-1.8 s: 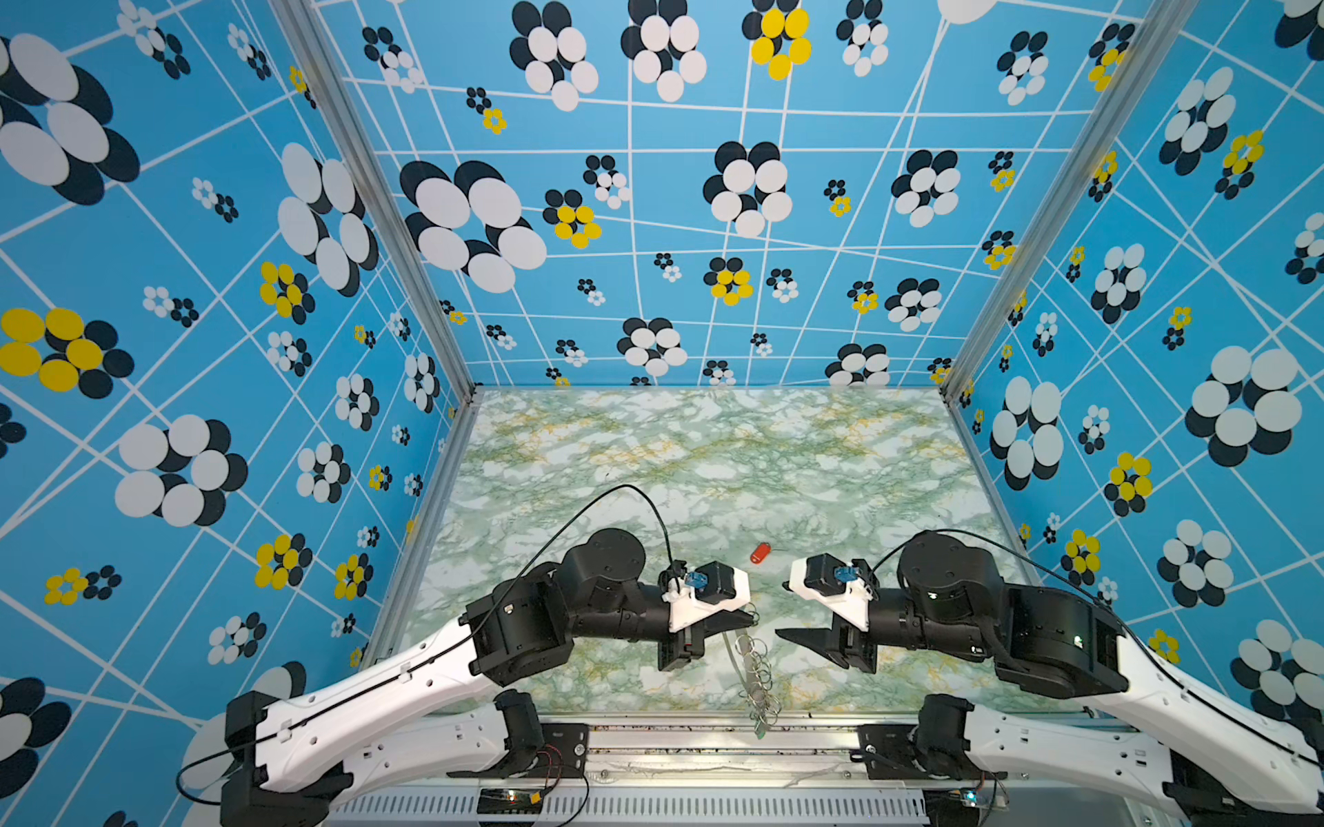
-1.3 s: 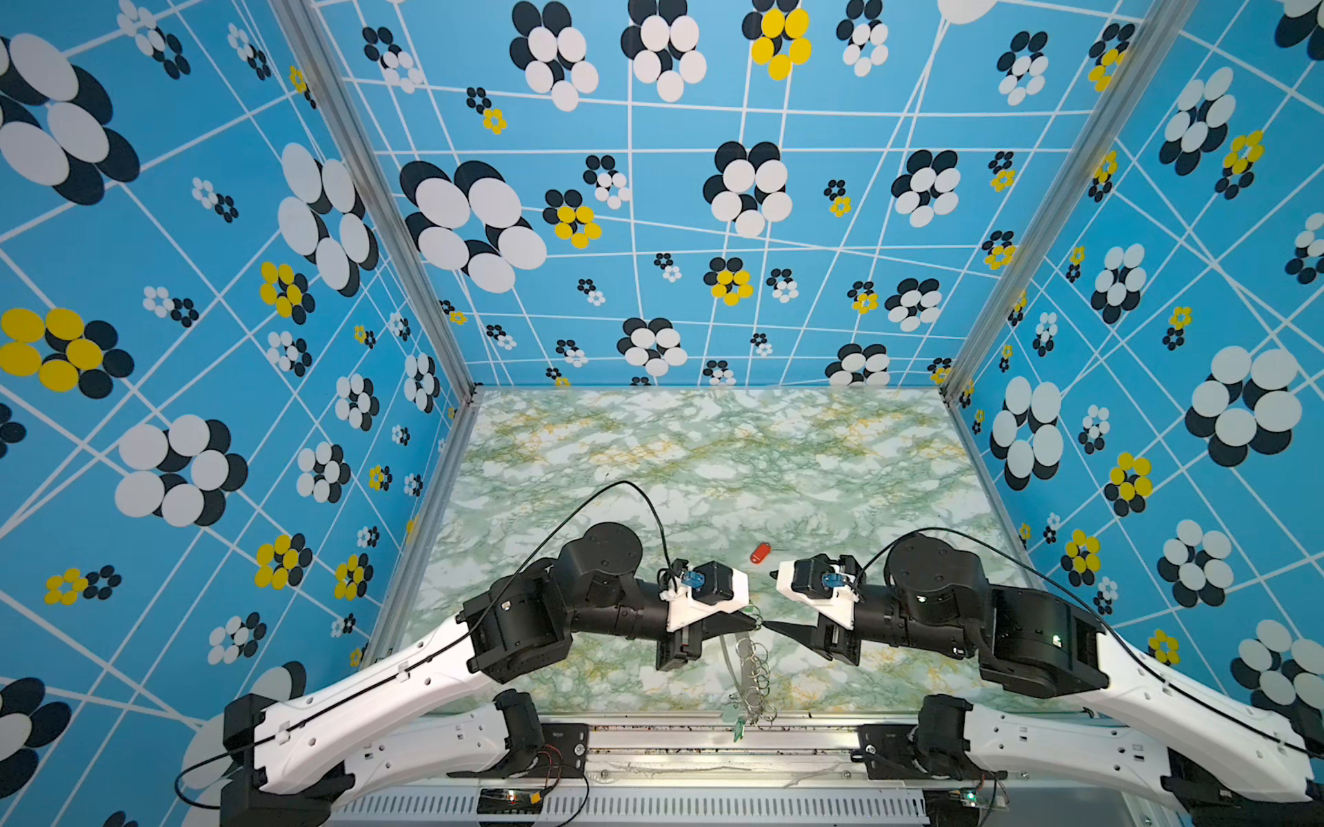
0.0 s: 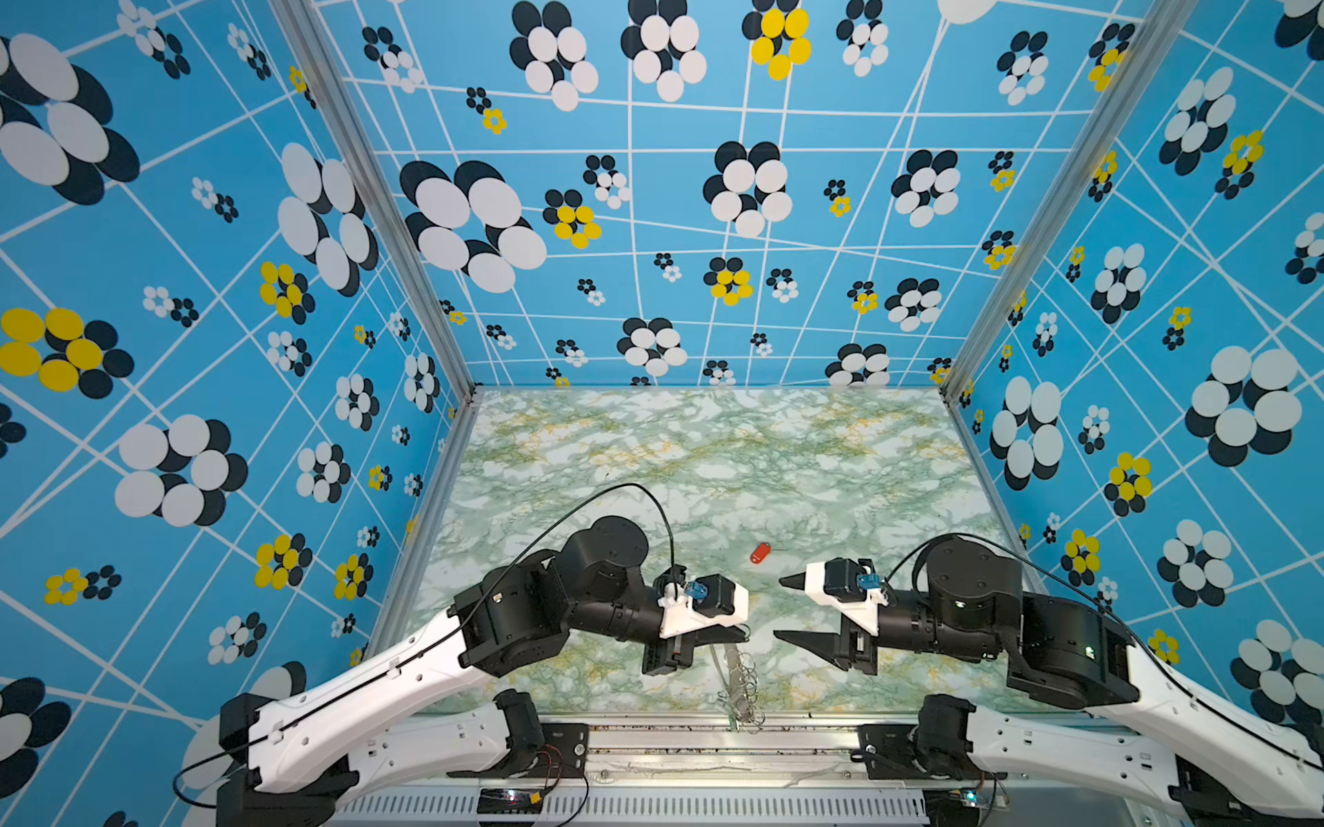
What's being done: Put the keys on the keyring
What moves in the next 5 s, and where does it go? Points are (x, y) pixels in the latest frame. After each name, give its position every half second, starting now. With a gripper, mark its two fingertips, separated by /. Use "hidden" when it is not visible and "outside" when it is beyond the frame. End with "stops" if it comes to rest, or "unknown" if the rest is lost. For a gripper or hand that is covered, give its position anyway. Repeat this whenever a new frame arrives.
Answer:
metal keyring holder with small rings: (734, 668) (745, 664) (753, 652) (762, 644) (762, 650) (755, 648) (756, 634) (746, 642) (751, 636) (753, 644) (750, 648)
key with green tag: (732, 709) (744, 706) (758, 700) (761, 705) (758, 725) (732, 728) (729, 700) (719, 746) (779, 660) (775, 655) (739, 728)
robot's left gripper: (742, 636)/(742, 638) (750, 630)/(750, 632) (767, 621)/(766, 624) (773, 622)/(772, 624) (772, 625)/(771, 627) (771, 624)/(770, 626) (767, 619)/(767, 621) (764, 608)/(764, 610) (755, 637)/(755, 639) (755, 639)/(755, 641) (759, 628)/(758, 630)
robot's right gripper: (775, 632)/(780, 584) (775, 655)/(774, 609) (774, 649)/(772, 618) (777, 634)/(778, 605) (772, 623)/(772, 619) (772, 620)/(772, 619) (774, 618)/(774, 618) (776, 596)/(777, 592) (794, 600)/(811, 565) (776, 636)/(782, 591) (775, 647)/(776, 619)

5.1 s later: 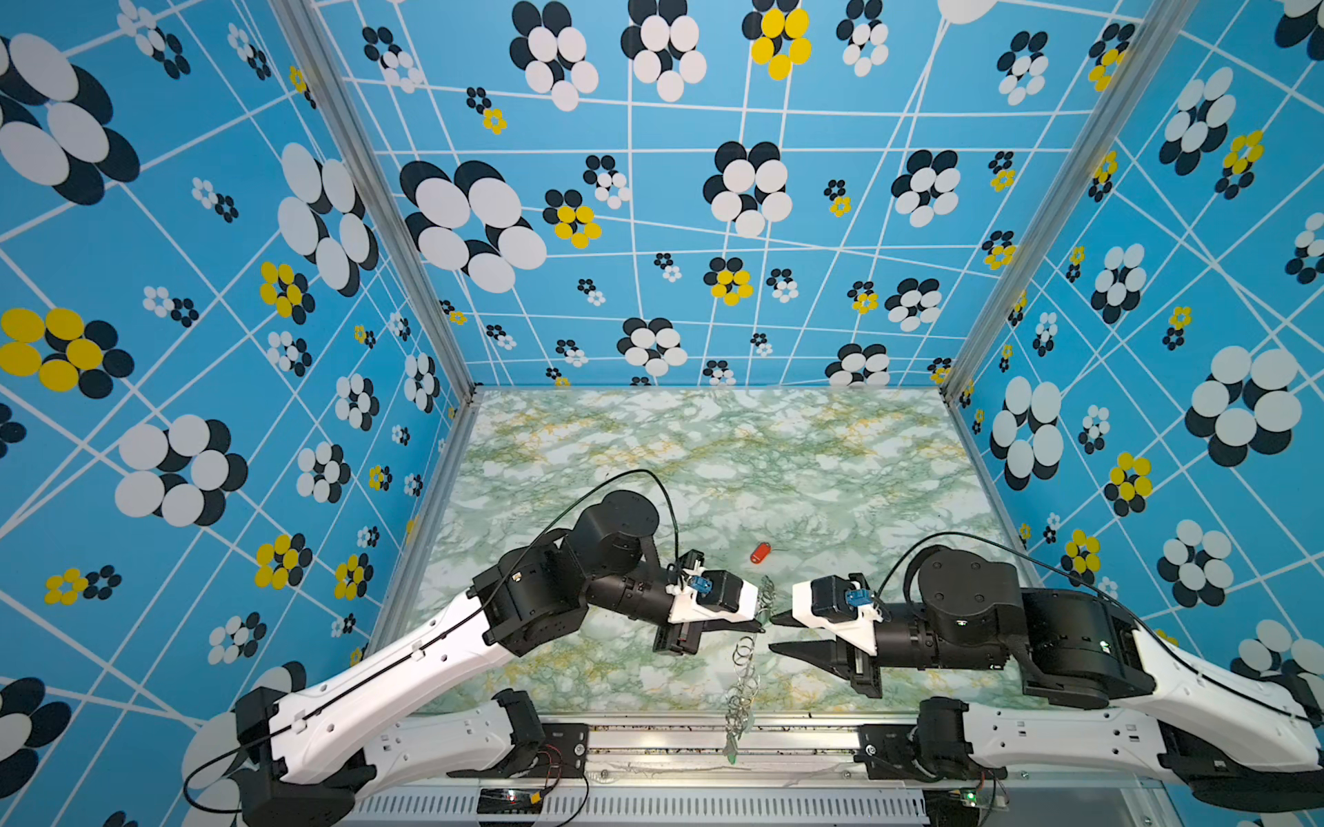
metal keyring holder with small rings: (749, 649) (755, 649) (751, 641) (759, 636) (768, 633) (778, 620) (781, 625) (785, 628) (778, 636) (767, 655) (767, 660)
key with green tag: (730, 746) (745, 709) (727, 712) (740, 712) (758, 715) (765, 688) (764, 699) (773, 711) (779, 697) (758, 715) (761, 713)
robot's left gripper: (759, 627)/(759, 629) (760, 623)/(760, 625) (763, 619)/(763, 621) (766, 621)/(765, 624) (773, 613)/(773, 617) (771, 584)/(771, 611) (783, 589)/(784, 609) (789, 599)/(790, 609) (783, 612)/(783, 614) (772, 619)/(772, 622) (772, 621)/(772, 624)
robot's right gripper: (772, 646)/(772, 622) (769, 634)/(770, 616) (764, 636)/(766, 620) (766, 625)/(766, 625) (775, 618)/(775, 618) (791, 613)/(791, 613) (793, 608)/(794, 607) (793, 608)/(793, 607) (787, 621)/(792, 596) (795, 624)/(798, 601) (779, 636)/(780, 615)

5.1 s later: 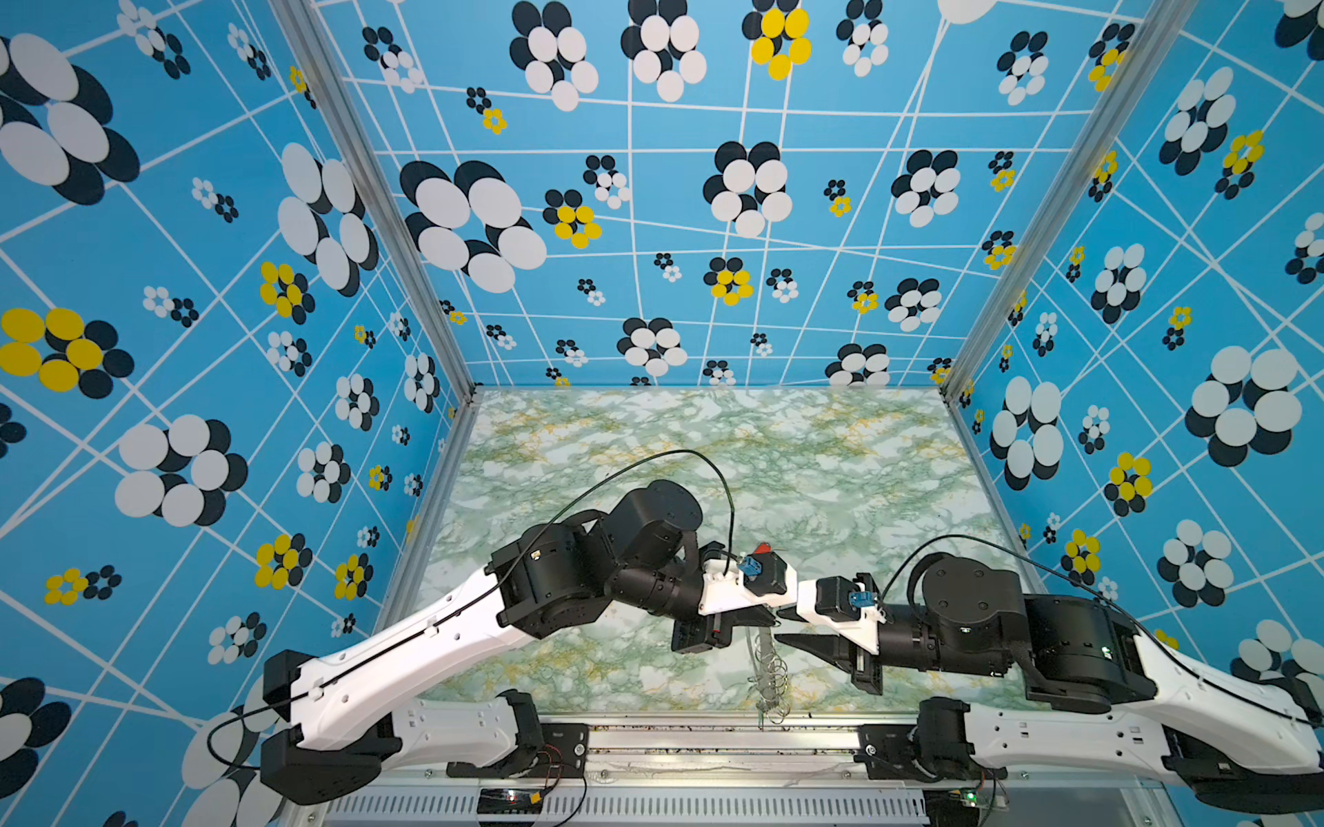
metal keyring holder with small rings: (768, 660) (766, 660) (764, 660) (771, 657) (784, 638) (796, 618) (799, 614) (790, 626) (781, 639) (772, 651) (771, 651)
key with green tag: (763, 711) (760, 713) (756, 715) (770, 710) (776, 699) (781, 687) (778, 684) (772, 694) (765, 704) stops
robot's left gripper: (772, 621)/(772, 623) (773, 623)/(773, 625) (774, 622)/(774, 624) (776, 621)/(776, 623) (776, 596)/(777, 625) (786, 589)/(790, 614) (804, 588)/(806, 602) (806, 597)/(807, 599) (791, 608)/(791, 610) (775, 619)/(775, 621) (777, 620)/(777, 622)
robot's right gripper: (777, 636)/(779, 615) (775, 629)/(776, 619) (774, 635)/(776, 616) (776, 623)/(776, 623) (792, 614)/(792, 613) (806, 604)/(806, 604) (807, 600)/(807, 600) (809, 601)/(809, 600) (796, 618)/(800, 594) (795, 631)/(798, 607) (787, 634)/(788, 613)

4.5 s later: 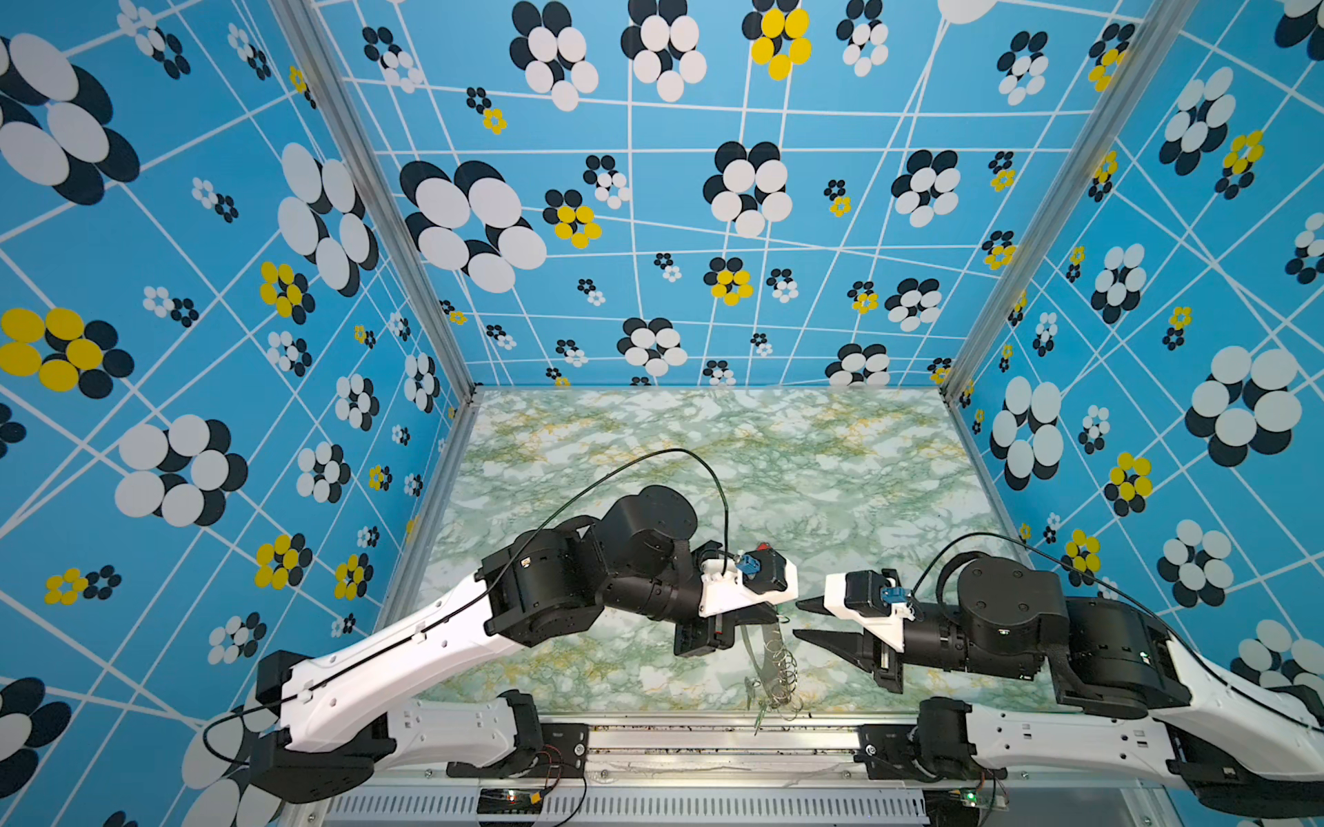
metal keyring holder with small rings: (772, 651) (771, 651) (770, 651) (785, 644) (797, 624) (797, 618) (800, 617) (799, 622) (794, 633) (774, 647) (761, 633)
key with green tag: (759, 713) (760, 709) (761, 705) (789, 705) (775, 700) (767, 693) (782, 688) (789, 688) (786, 692) (786, 626) (774, 616)
robot's left gripper: (775, 619)/(775, 621) (777, 620)/(777, 622) (778, 621)/(778, 623) (781, 605)/(782, 622) (790, 595)/(793, 615) (804, 595)/(805, 604) (805, 598)/(807, 614) (808, 605)/(808, 607) (795, 615)/(795, 617) (779, 627)/(779, 629) (766, 619)/(766, 622)
robot's right gripper: (795, 631)/(798, 607) (787, 634)/(788, 613) (785, 624)/(785, 624) (798, 619)/(798, 619) (811, 608)/(811, 608) (811, 602)/(811, 602) (814, 602)/(814, 602) (813, 605)/(813, 605) (817, 630)/(822, 588) (832, 641)/(847, 564) (807, 592)/(844, 540)

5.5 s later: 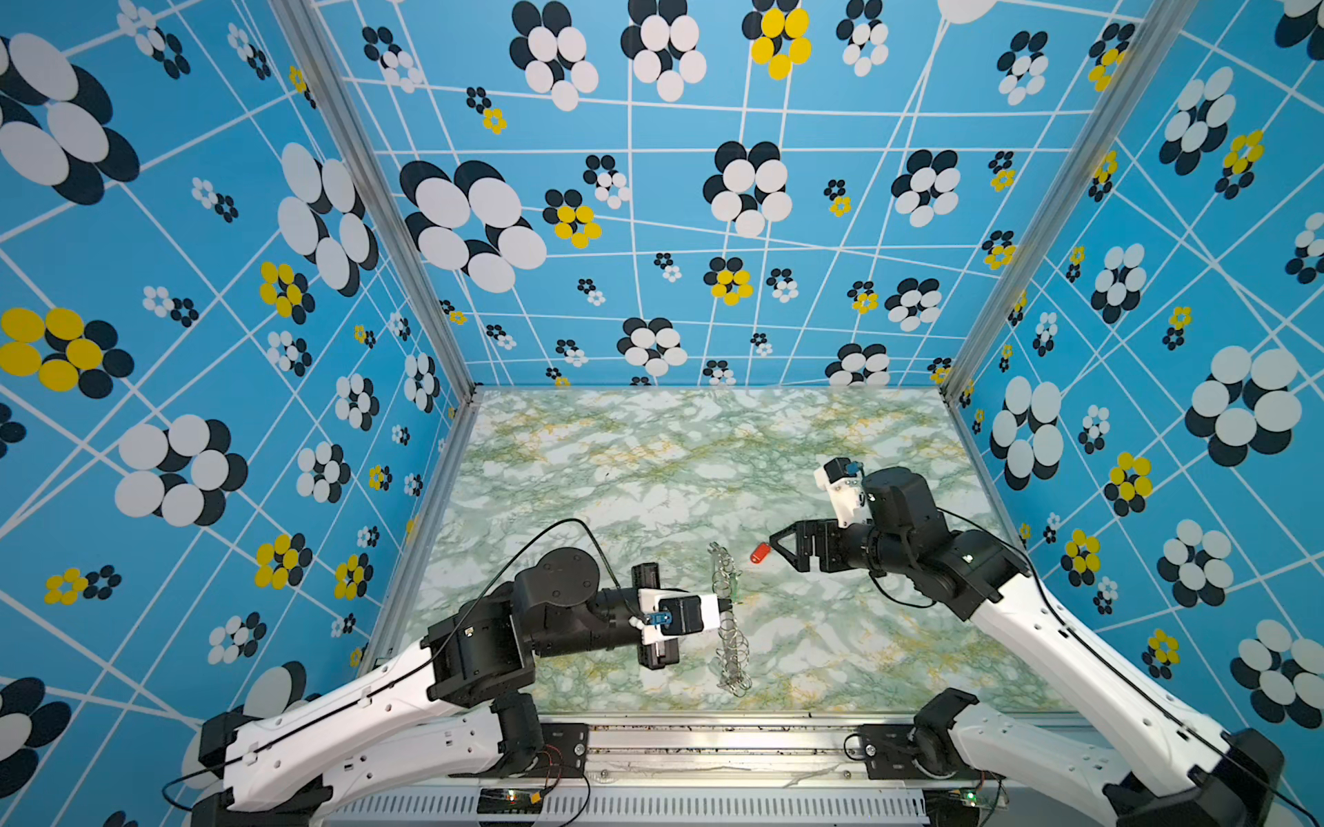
metal keyring holder with small rings: (728, 618) (708, 602) stops
key with red tag: (761, 552) (761, 552) (761, 552) (755, 555) (752, 559) (753, 562) (753, 563) (752, 563) (751, 568) (759, 593) (764, 617)
key with green tag: (739, 604) (708, 566) stops
robot's left gripper: (730, 602)/(730, 604) (706, 583)/(706, 585) stops
robot's right gripper: (772, 541)/(814, 537) (756, 539)/(794, 541) (744, 532)/(774, 526) (744, 550)/(773, 547) (754, 563)/(774, 560) (753, 552)/(765, 551) (750, 552)/(760, 551) (753, 552)/(755, 551) (760, 548)/(760, 548) (767, 540)/(767, 540) (771, 601)/(771, 601)

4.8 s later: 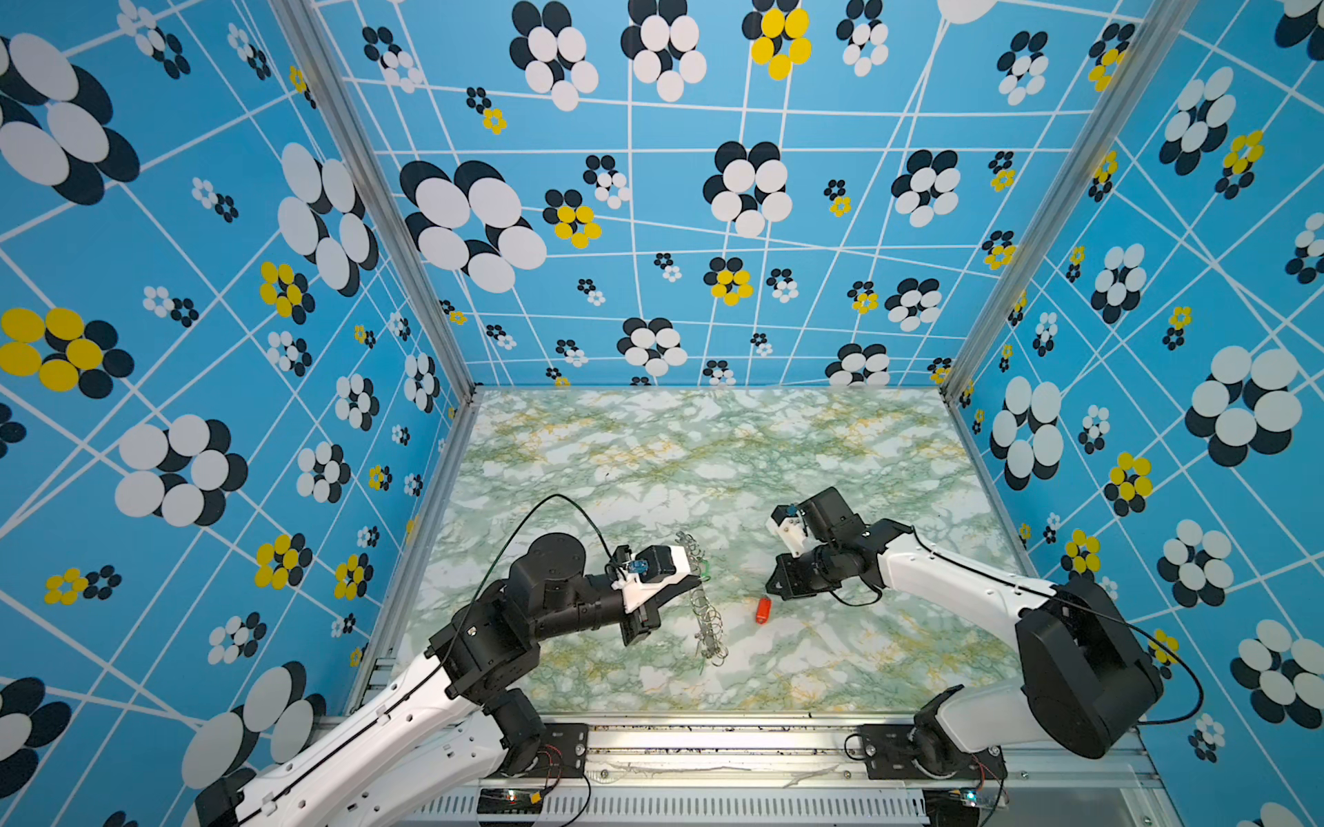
metal keyring holder with small rings: (701, 598) (701, 598) (701, 598) (700, 599) (699, 598) (714, 599) (746, 601) (768, 599) (776, 614) (780, 631) (786, 635)
key with red tag: (763, 608) (765, 626) (765, 626) (765, 626) (767, 617) (781, 574) (809, 550) (821, 567) (827, 598) (825, 608) (815, 622)
key with green tag: (703, 566) (705, 569) (705, 569) (704, 569) (703, 569) (720, 569) (756, 570) (781, 572) (786, 593) (790, 626) (794, 639)
robot's left gripper: (699, 580)/(699, 582) (699, 582)/(699, 583) (699, 582)/(699, 583) (698, 582)/(699, 584) (698, 584)/(698, 585) (709, 582)/(710, 584) (750, 577)/(750, 579) (774, 582)/(774, 584) (780, 596)/(780, 598) (785, 618)/(784, 620) (792, 618)/(792, 620)
robot's right gripper: (768, 589)/(768, 589) (774, 609)/(775, 609) (771, 608)/(780, 609) (771, 609)/(776, 610) (773, 610)/(773, 610) (774, 559)/(774, 559) (807, 538)/(807, 537) (828, 550)/(828, 550) (833, 581)/(833, 580) (835, 600)/(835, 600) (822, 617)/(822, 616)

